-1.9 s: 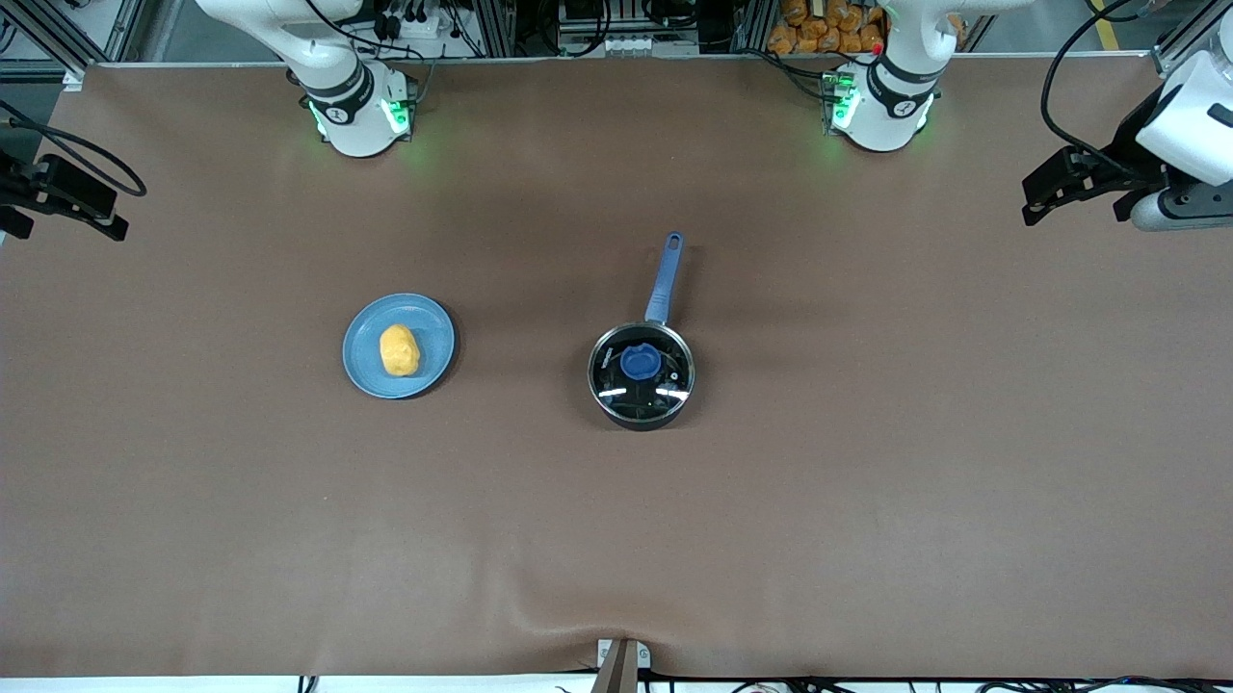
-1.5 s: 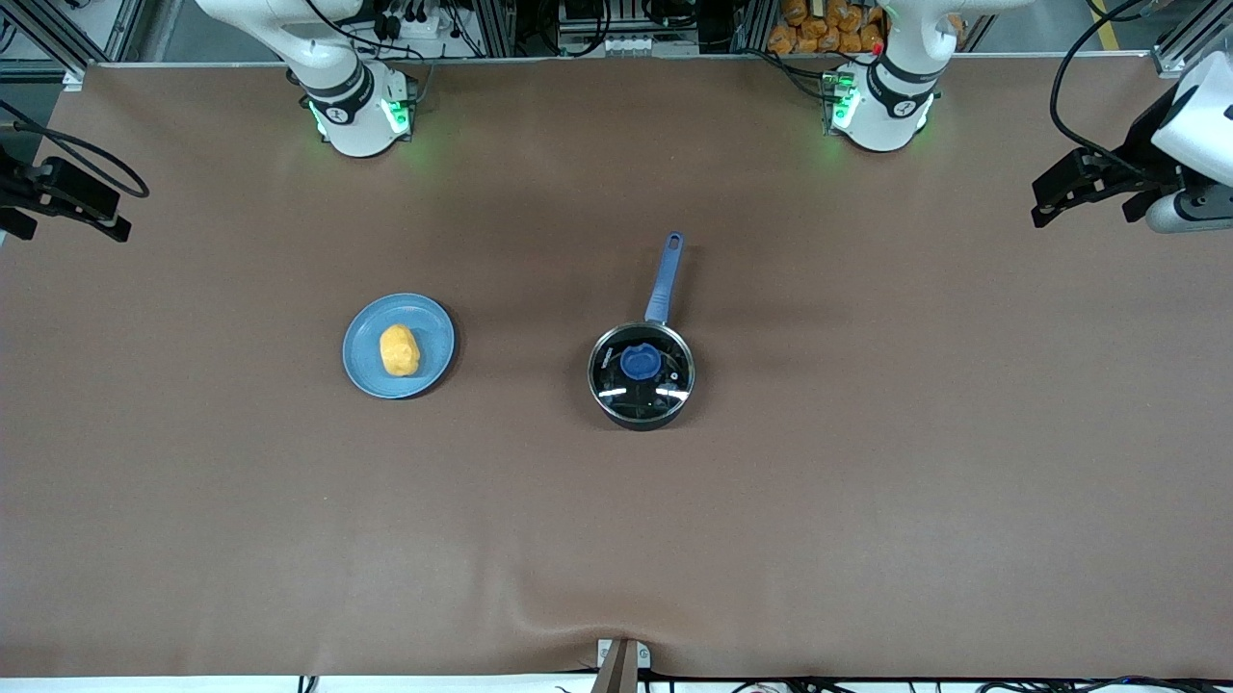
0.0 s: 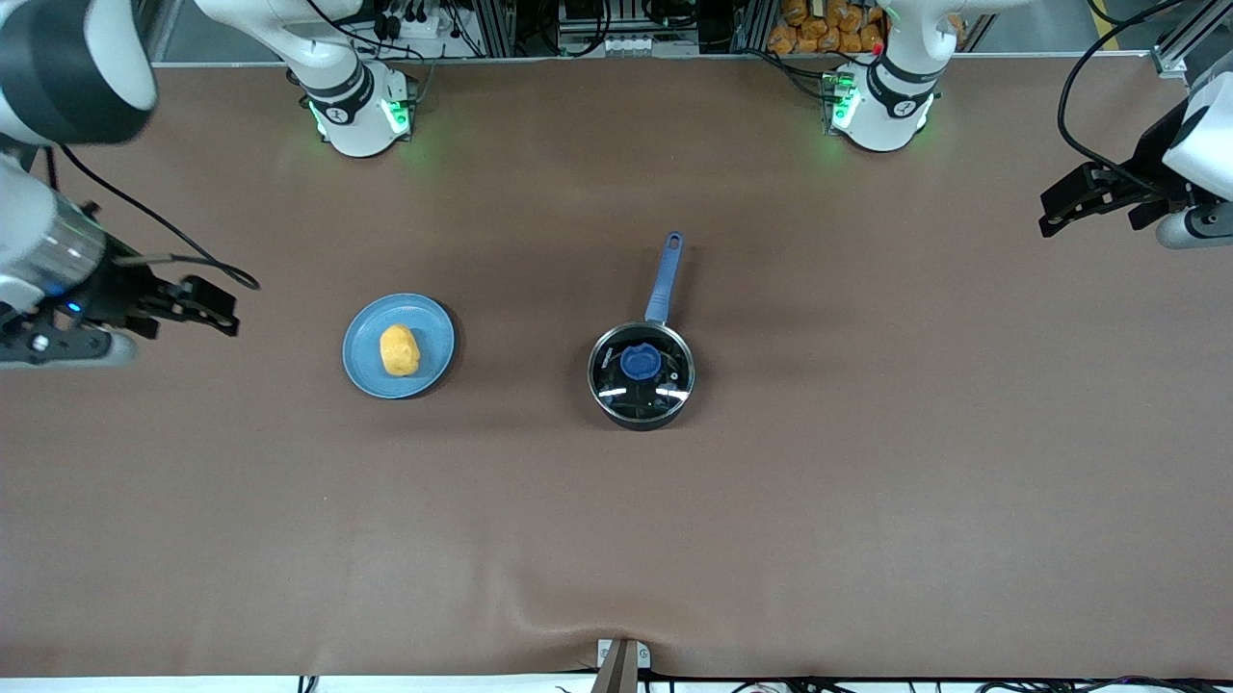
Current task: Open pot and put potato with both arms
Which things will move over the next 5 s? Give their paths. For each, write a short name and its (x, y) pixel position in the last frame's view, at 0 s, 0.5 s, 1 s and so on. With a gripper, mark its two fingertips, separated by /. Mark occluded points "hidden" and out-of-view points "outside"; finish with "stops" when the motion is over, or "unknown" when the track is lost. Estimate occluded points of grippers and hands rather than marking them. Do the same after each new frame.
robot's left gripper: (1046, 231)/(1128, 223) (1044, 234)/(1125, 226) (964, 260)/(1043, 259) (732, 316)/(798, 315) (623, 353)/(679, 342) (613, 365)/(667, 351) (609, 369)/(661, 355) (608, 368)/(660, 354) (611, 369)/(660, 356) stops
robot's right gripper: (158, 331)/(231, 328) (108, 309)/(186, 308) (85, 304)/(164, 303) (87, 304)/(166, 303) (88, 304)/(166, 303) (88, 304)/(166, 303) (88, 304)/(166, 303) (88, 304)/(167, 303) (117, 325)/(192, 324) (230, 358)/(294, 355) (329, 366)/(384, 359)

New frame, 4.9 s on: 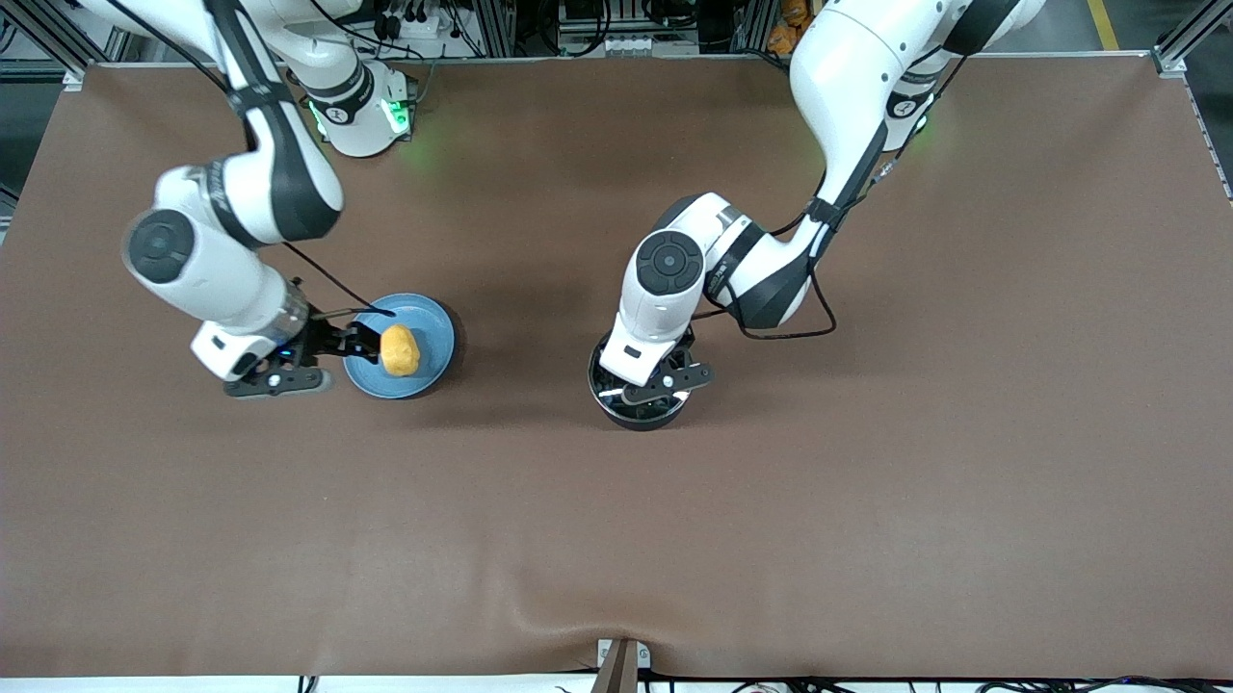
glass lid with blue knob: (642, 372) (645, 369) (649, 366) (702, 375) (773, 384) (847, 392) (914, 400) (936, 408) stops
yellow potato: (399, 350) (399, 350) (399, 350) (399, 350) (398, 349) (396, 346) (409, 340) (507, 307) hidden (616, 343) (629, 356)
robot's left gripper: (619, 368)/(660, 357) (623, 368)/(660, 358) (629, 359)/(666, 348) (679, 366)/(720, 357) (760, 374)/(804, 370) (847, 379)/(891, 379) (898, 393)/(940, 393) (924, 399)/(962, 401) (930, 399)/(966, 401) (925, 398)/(967, 401) (961, 406)/(1015, 407)
robot's right gripper: (319, 365)/(374, 358) (351, 369)/(403, 361) (357, 357)/(407, 347) (364, 363)/(413, 354) (367, 362)/(415, 353) (379, 362)/(410, 356) (387, 350)/(419, 346) (493, 317)/(528, 317) (566, 313)/(601, 317) (597, 344)/(632, 351) (609, 363)/(644, 370)

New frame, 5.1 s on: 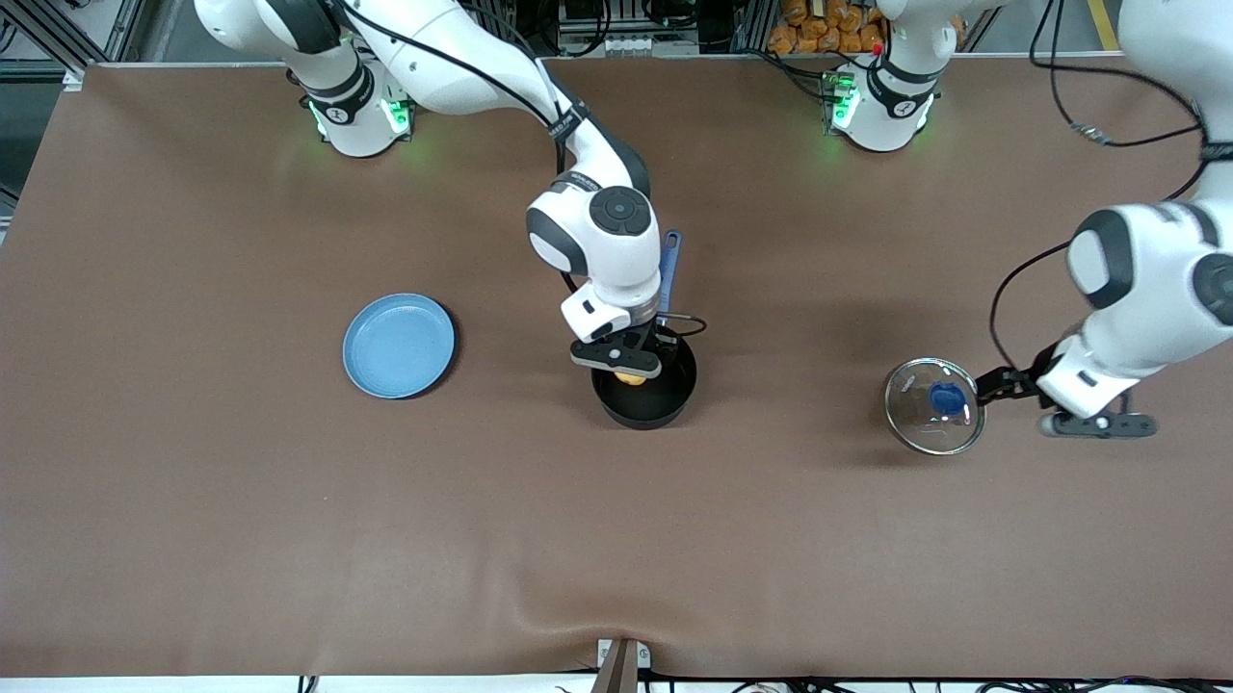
yellow potato: (632, 360) (638, 368) (640, 369) (650, 377) (657, 384) stops
robot's left gripper: (980, 402)/(1038, 403) (1067, 358)/(1140, 359) (1093, 311)/(1170, 308) (1055, 261)/(1133, 255) (1035, 260)/(1113, 251) (1035, 262)/(1112, 253) (1029, 263)/(1106, 254) stops
robot's right gripper: (616, 365)/(650, 372) (623, 373)/(656, 379) (624, 376)/(657, 381) (618, 376)/(665, 384) (576, 364)/(634, 380) (449, 323)/(518, 332) (201, 296)/(281, 289) (43, 284)/(127, 277) (31, 274)/(114, 270) (32, 274)/(115, 270) (20, 273)/(104, 269)

